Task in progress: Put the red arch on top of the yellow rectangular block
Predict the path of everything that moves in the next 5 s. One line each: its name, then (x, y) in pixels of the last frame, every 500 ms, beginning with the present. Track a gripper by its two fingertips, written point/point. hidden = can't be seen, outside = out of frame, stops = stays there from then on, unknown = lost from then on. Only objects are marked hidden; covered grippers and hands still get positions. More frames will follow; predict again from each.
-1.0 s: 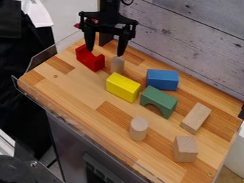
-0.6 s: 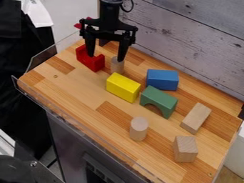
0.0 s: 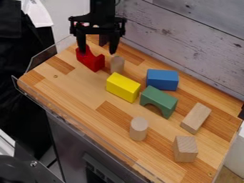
red arch block: (90, 58) (90, 58) (91, 58) (91, 57) (91, 57) (92, 59) (97, 55) (106, 48) (118, 65) (127, 75) (127, 72)
black robot gripper: (83, 53)/(112, 54) (77, 55)/(104, 51) (77, 62)/(101, 53) (82, 65)/(105, 57) (83, 66)/(105, 61) (84, 69)/(103, 64) (89, 65)/(105, 61) (98, 58)/(115, 53) (109, 76)/(128, 69) (120, 87)/(137, 76) (122, 84)/(137, 72)

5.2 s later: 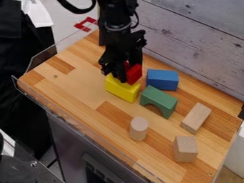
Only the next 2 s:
red arch block: (127, 70) (125, 73) (126, 74) (127, 75) (128, 76)
black robot gripper: (123, 83)/(137, 71) (121, 86)/(134, 74) (122, 87)/(135, 74) (124, 87)/(137, 75) (125, 88)/(138, 75)

